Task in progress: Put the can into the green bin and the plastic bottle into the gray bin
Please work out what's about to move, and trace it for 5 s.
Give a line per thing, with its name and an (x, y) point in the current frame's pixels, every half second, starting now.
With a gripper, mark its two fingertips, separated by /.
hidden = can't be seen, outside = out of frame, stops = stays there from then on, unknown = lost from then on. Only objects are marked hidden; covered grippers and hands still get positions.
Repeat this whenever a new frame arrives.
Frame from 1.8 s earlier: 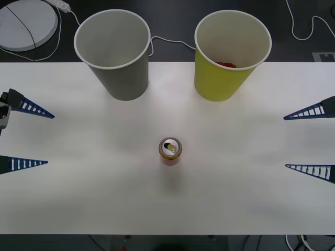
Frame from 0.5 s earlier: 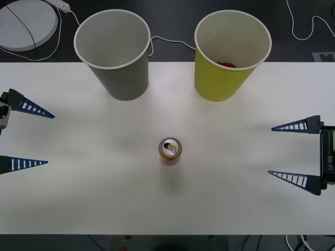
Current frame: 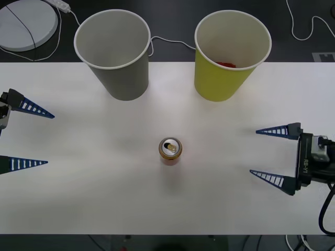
orange and red Coca-Cola can: (170, 151) (170, 151) (170, 151) (170, 151) (170, 151) (170, 151) (170, 152) (169, 152) (182, 149) (208, 145) (242, 135)
robot's right gripper: (250, 171)/(256, 134) (232, 174)/(238, 138) (212, 175)/(220, 141) (192, 174)/(201, 141) (170, 172)/(180, 140) (155, 170)/(165, 139) (156, 163)/(163, 143) (159, 156)/(161, 149) (172, 155)/(174, 148) (199, 152)/(202, 145) (230, 138)/(234, 131)

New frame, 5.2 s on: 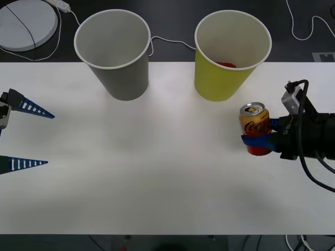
orange and red Coca-Cola can: (256, 129) (292, 116) (318, 87) (309, 64) (279, 44) (248, 24) hidden hidden hidden hidden hidden
robot's right gripper: (245, 134)/(249, 128) (278, 122)/(283, 117) (310, 95)/(315, 91) (292, 61)/(297, 57) (256, 37)/(261, 33) (231, 31)/(237, 27) (225, 37)/(243, 21) (242, 36)/(260, 17) (267, 47)/(278, 22) (291, 86)/(290, 48) (302, 113)/(293, 70)

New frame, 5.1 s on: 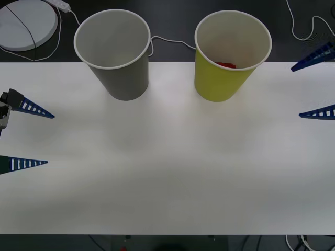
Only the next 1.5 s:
robot's right gripper: (301, 115)/(293, 72) (300, 132)/(293, 89) (302, 148)/(294, 105) (301, 156)/(294, 113)

